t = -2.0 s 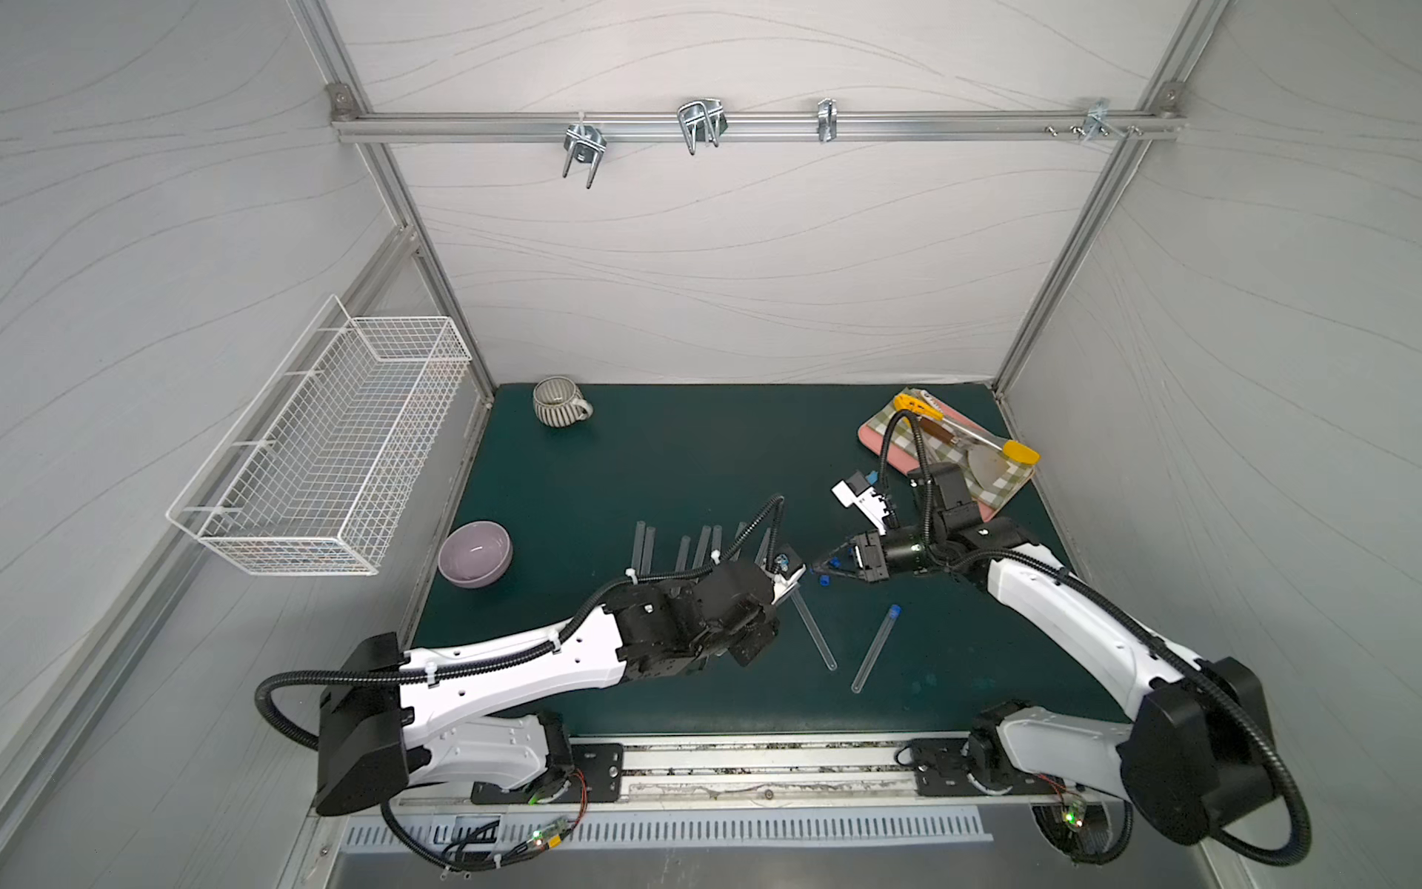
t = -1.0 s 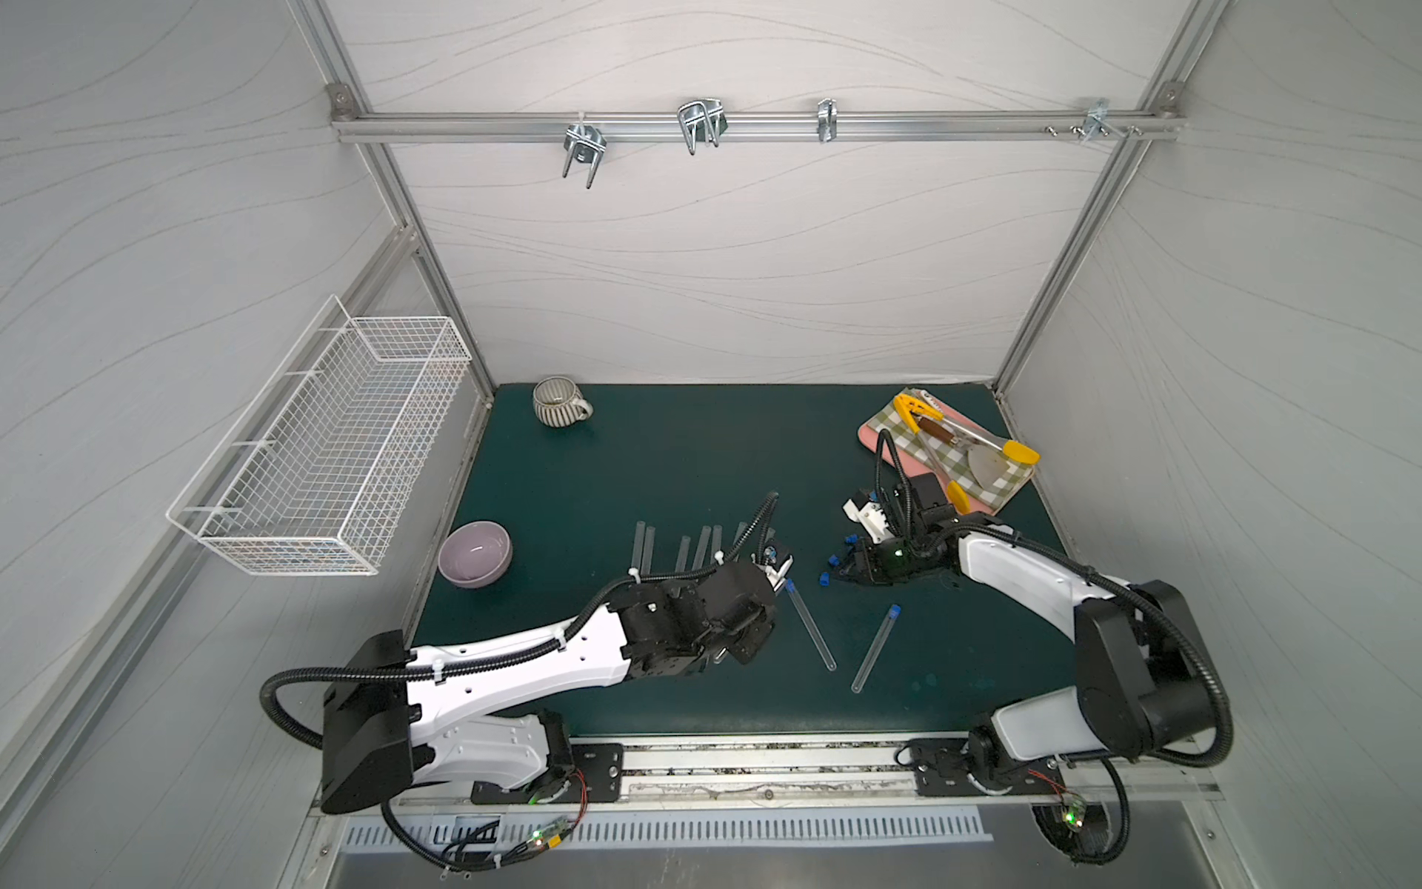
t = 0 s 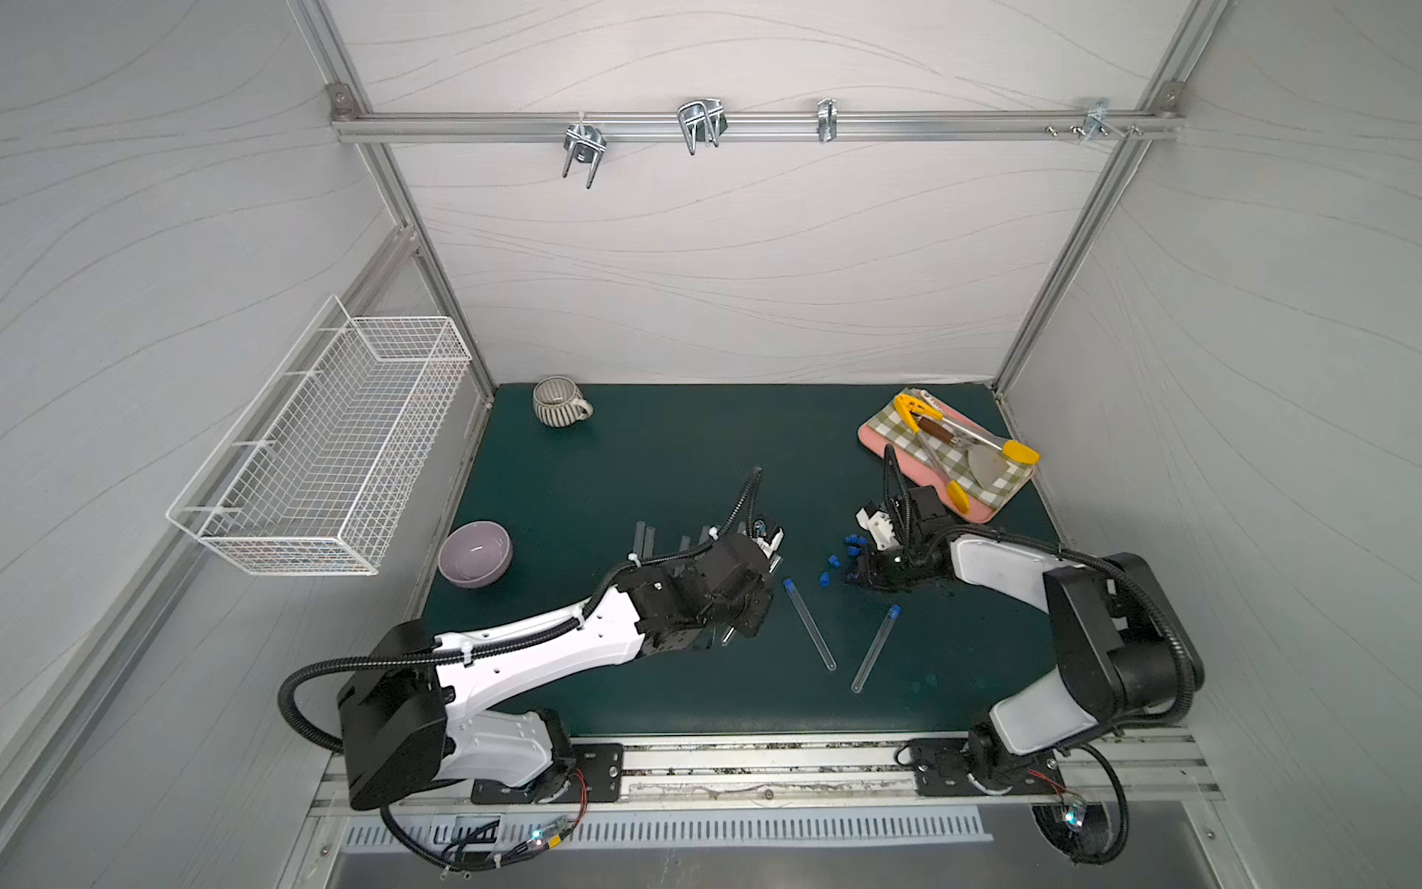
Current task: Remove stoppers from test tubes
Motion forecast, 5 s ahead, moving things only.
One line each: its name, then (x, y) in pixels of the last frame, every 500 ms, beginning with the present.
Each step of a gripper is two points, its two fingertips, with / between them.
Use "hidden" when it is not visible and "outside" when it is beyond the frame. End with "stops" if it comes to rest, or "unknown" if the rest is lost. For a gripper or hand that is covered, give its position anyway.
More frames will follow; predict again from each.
left gripper: (758, 529)/(780, 536) (765, 526)/(785, 534) (764, 523)/(784, 530) (760, 538)/(780, 543) (755, 553)/(773, 558) (751, 558)/(769, 562) (747, 558)/(773, 562) (748, 553)/(777, 559) (761, 566)/(790, 571) (786, 603)/(813, 599) (795, 618)/(821, 612)
right gripper: (844, 571)/(849, 585) (847, 564)/(850, 579) (846, 556)/(848, 571) (848, 555)/(850, 570) (851, 553)/(853, 569) (858, 549)/(858, 565) (864, 547)/(864, 562) (867, 548)/(867, 564) (872, 553)/(872, 569) stops

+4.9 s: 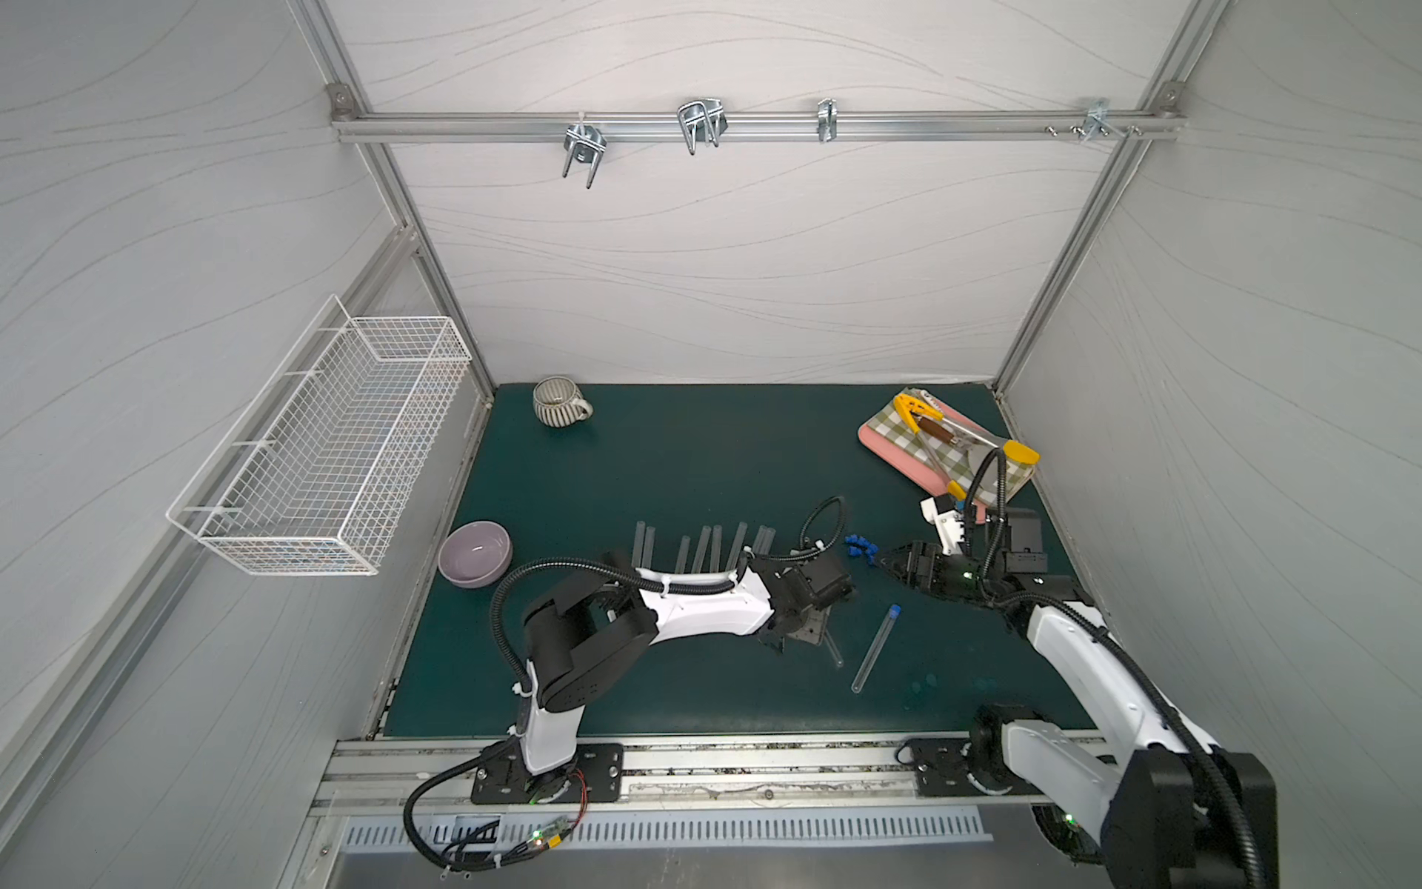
clear test tube: (818, 627) (811, 628) (804, 630) (787, 634) (770, 638) (762, 630) (752, 621) (741, 630) (742, 638) stops
left gripper: (795, 618)/(822, 611) (794, 619)/(816, 614) (792, 620)/(810, 618) (785, 616)/(801, 620) (777, 610)/(793, 618) (778, 583)/(797, 590) (775, 560)/(795, 565) (763, 567)/(783, 573) (764, 571)/(784, 578) (768, 576)/(788, 583) (773, 580)/(793, 587)
right gripper: (882, 553)/(882, 569) (884, 553)/(884, 569) (884, 553)/(884, 569) (884, 553)/(884, 569) (883, 553)/(883, 569) (866, 559)/(867, 574) (838, 568)/(841, 583) (824, 575)/(826, 591) (813, 583)/(816, 599) (803, 590)/(805, 606) (790, 597)/(794, 611)

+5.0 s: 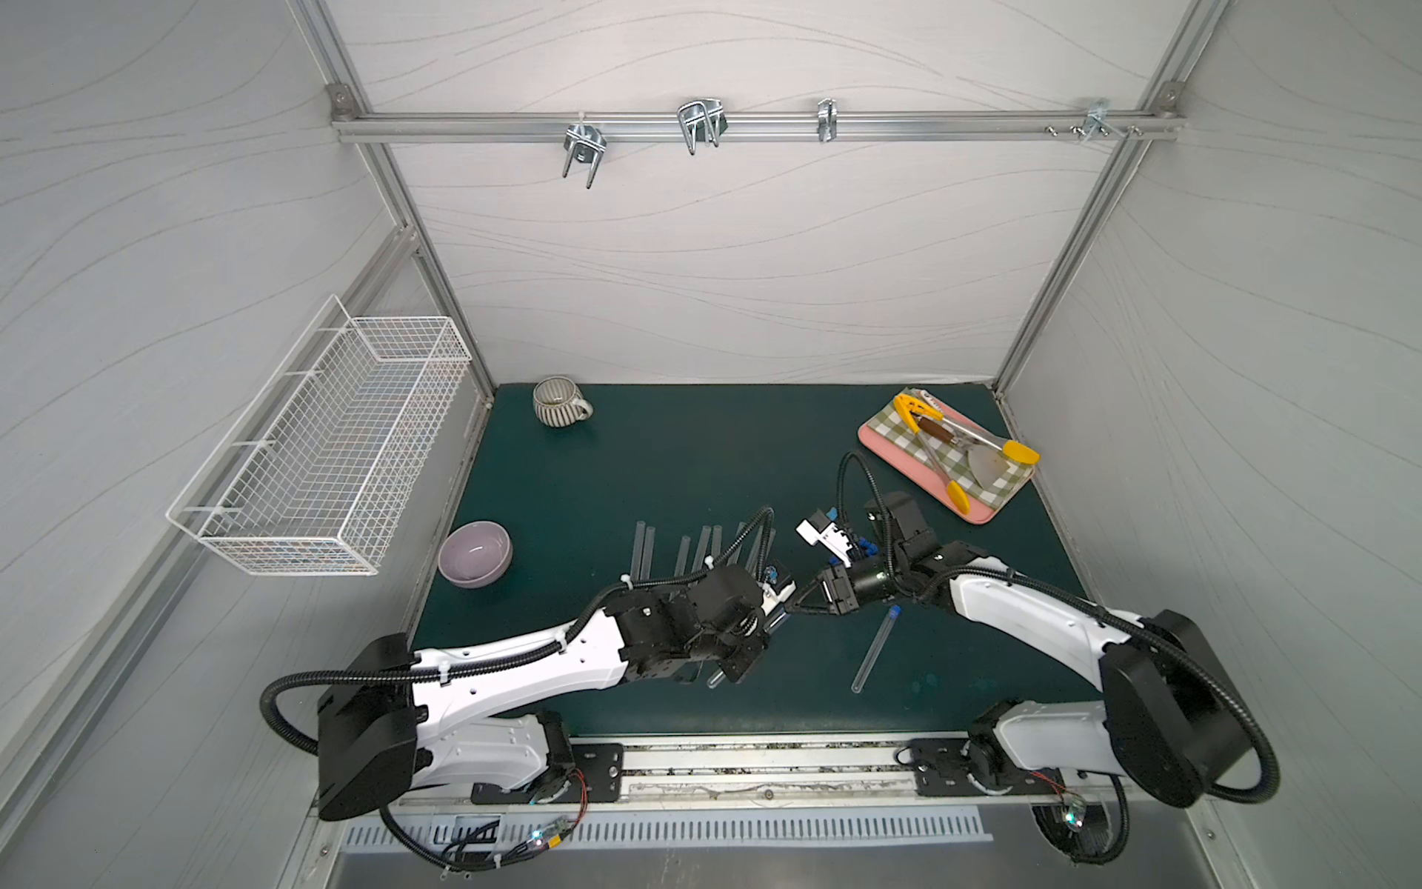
clear test tube: (749, 645) (752, 643) (756, 638) (762, 628) (764, 623) (768, 620) (773, 618) (744, 630) (738, 619) (758, 594) (771, 581)
blue stopper: (791, 605) (794, 603) (798, 598) (804, 588) (806, 585) (813, 582) (819, 580) (830, 574) (841, 580) (835, 585) (830, 587)
left gripper: (773, 580)/(793, 587) (773, 580)/(793, 586) (775, 577)/(795, 584) (779, 570)/(799, 576) (784, 571)/(804, 578) (788, 569)/(808, 576) (793, 567)/(813, 574) (779, 579)/(799, 590) (765, 566)/(785, 575) (778, 536)/(798, 544) (784, 530)/(803, 537)
right gripper: (789, 598)/(793, 611) (792, 599)/(796, 608) (796, 594)/(800, 603) (802, 583)/(806, 594) (804, 580)/(809, 591) (811, 578)/(815, 589) (817, 576)/(822, 587) (828, 569)/(830, 581) stops

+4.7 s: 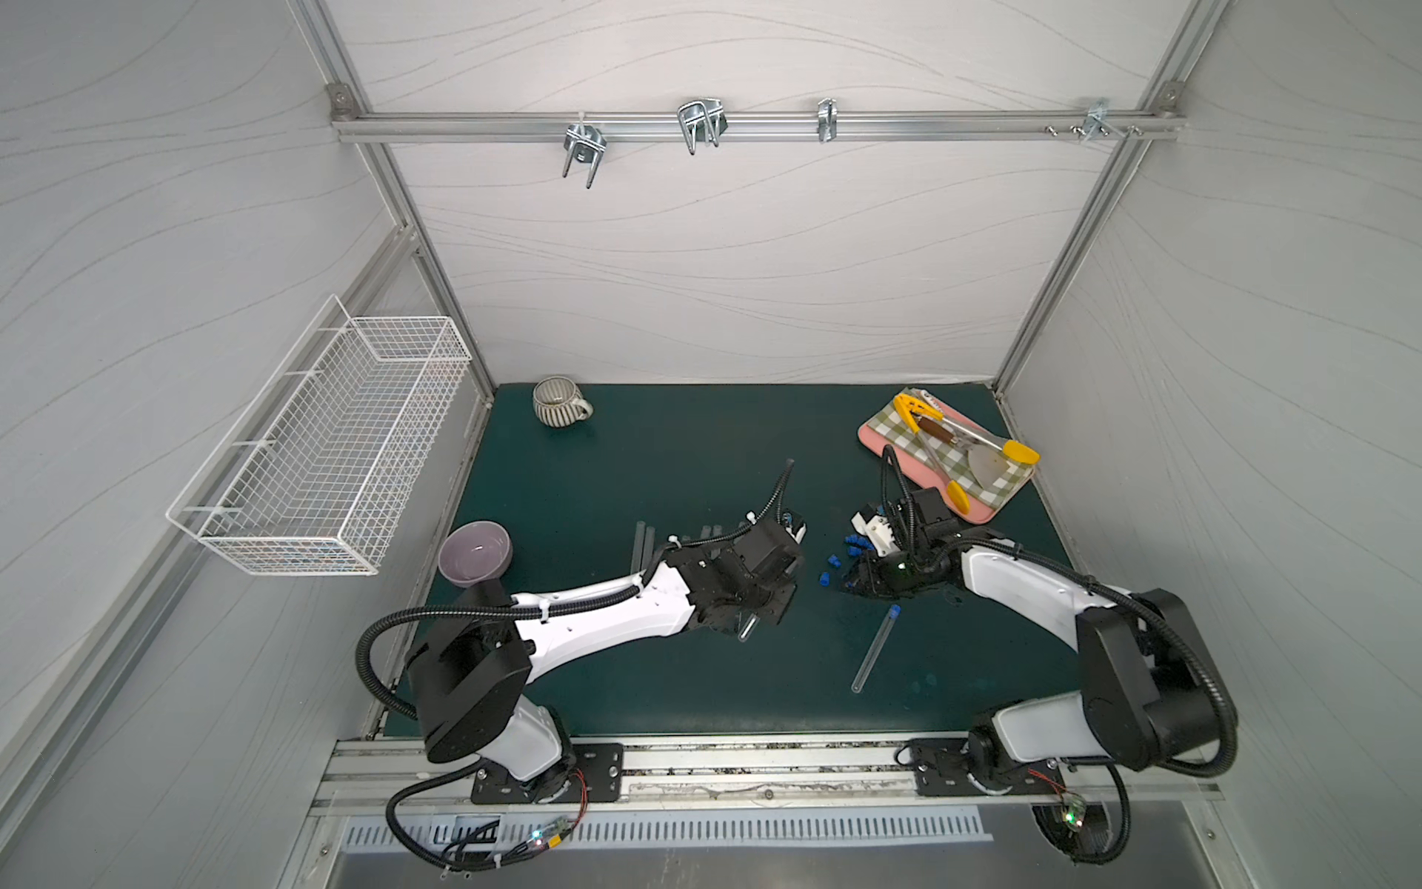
left gripper: (784, 522)/(804, 529) (783, 537)/(802, 543) (781, 551)/(800, 558) (780, 561)/(799, 568) (783, 557)/(806, 565) (793, 562)/(820, 572) (838, 607)/(864, 618) (853, 621)/(879, 633) (862, 628)/(887, 641) (870, 634)/(892, 647) (871, 636)/(887, 645)
right gripper: (833, 580)/(835, 591) (836, 572)/(838, 585) (838, 564)/(840, 578) (843, 557)/(845, 573) (857, 553)/(858, 568) (874, 547)/(874, 563) (903, 539)/(899, 555) (917, 538)/(912, 553) (927, 538)/(923, 553) (937, 538)/(932, 554) (943, 540)/(938, 556)

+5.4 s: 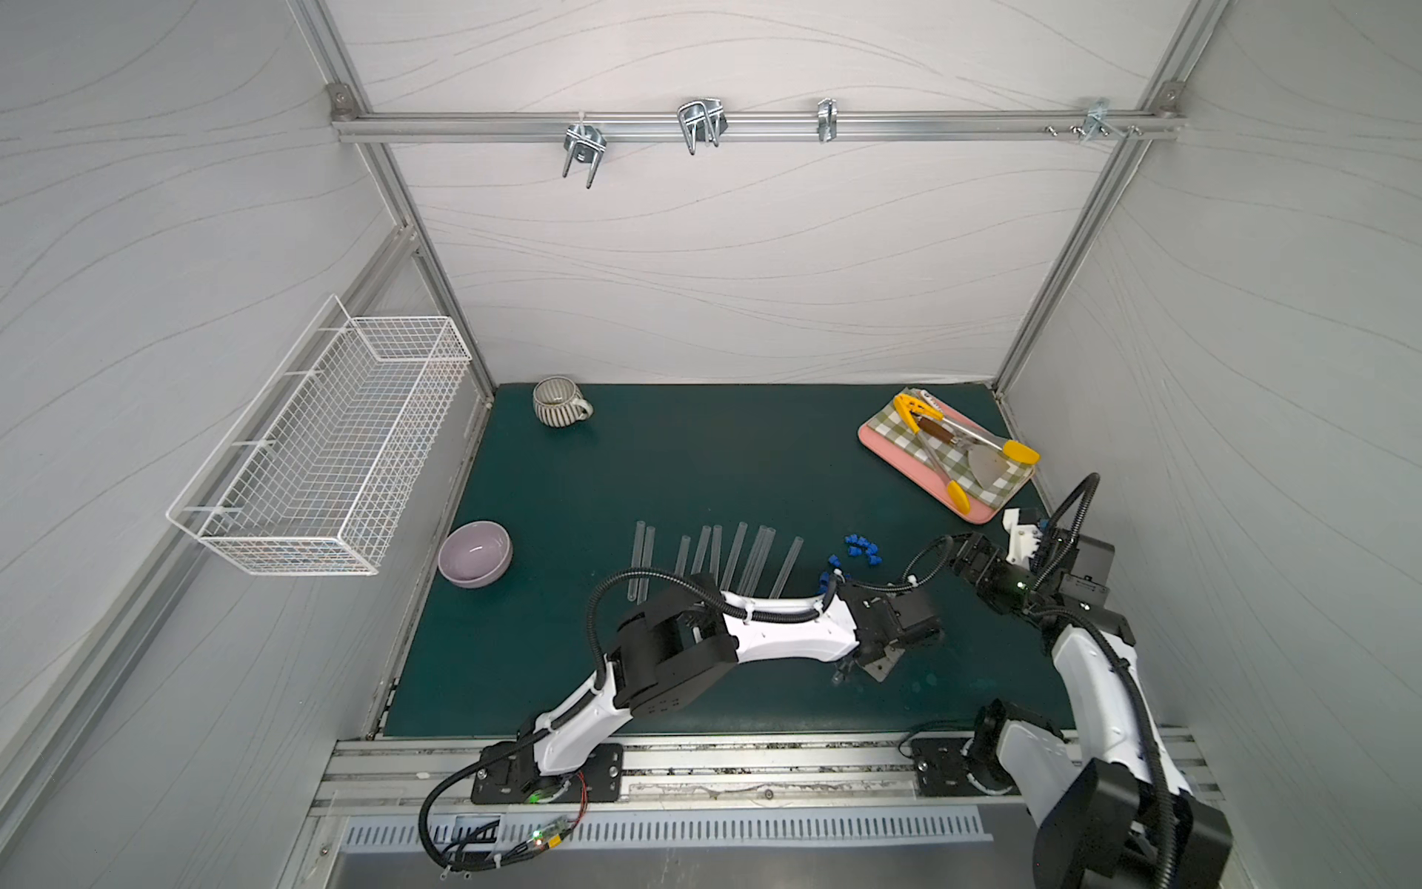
clear test tube: (860, 647) (795, 647) (794, 648) (795, 649) (781, 631) (765, 622) stops
left gripper: (862, 629)/(878, 638) (807, 618)/(822, 627) (805, 618)/(821, 627) (806, 618)/(822, 627) (798, 578)/(815, 585) (783, 561)/(802, 569) stops
right gripper: (944, 540)/(940, 556) (938, 538)/(933, 553) (920, 542)/(916, 558) (903, 548)/(901, 563) (878, 549)/(877, 565) (835, 566)/(836, 581) (806, 578)/(808, 593) stops

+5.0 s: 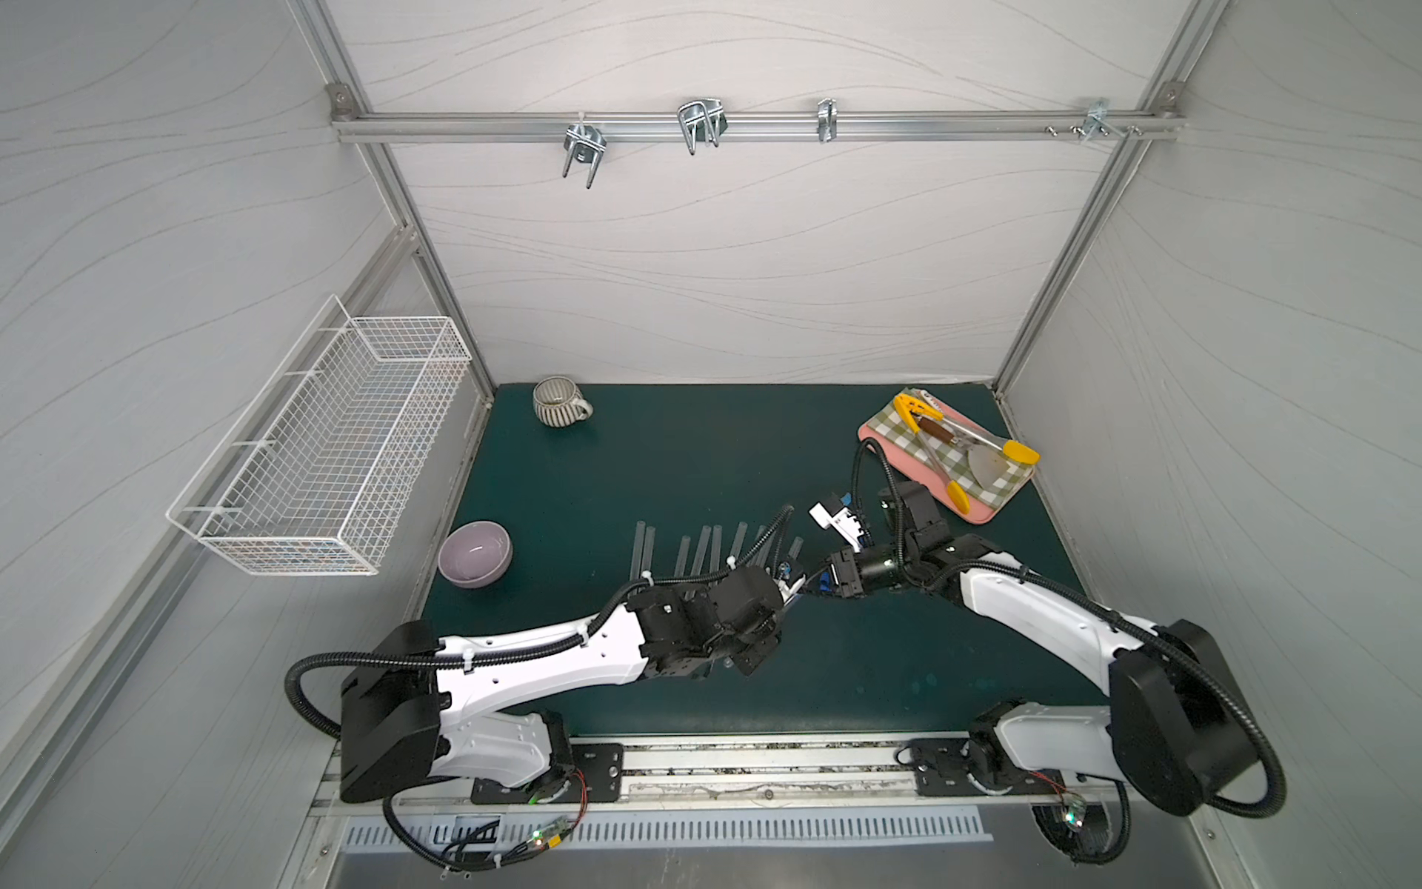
clear test tube: (764, 622) (764, 622) (764, 620) (771, 613) (780, 609) (787, 607) (791, 609) (775, 609) (790, 589) (800, 581) (804, 580)
blue stopper: (800, 585) (800, 585) (802, 582) (809, 576) (820, 569) (829, 567) (833, 567) (855, 542) (885, 541) stops
right gripper: (798, 582)/(800, 591) (798, 582)/(800, 591) (800, 580)/(802, 589) (807, 571)/(809, 582) (818, 565)/(820, 576) (827, 562)/(829, 573) (831, 562)/(833, 571) (855, 538)/(855, 549) (884, 536)/(884, 547) stops

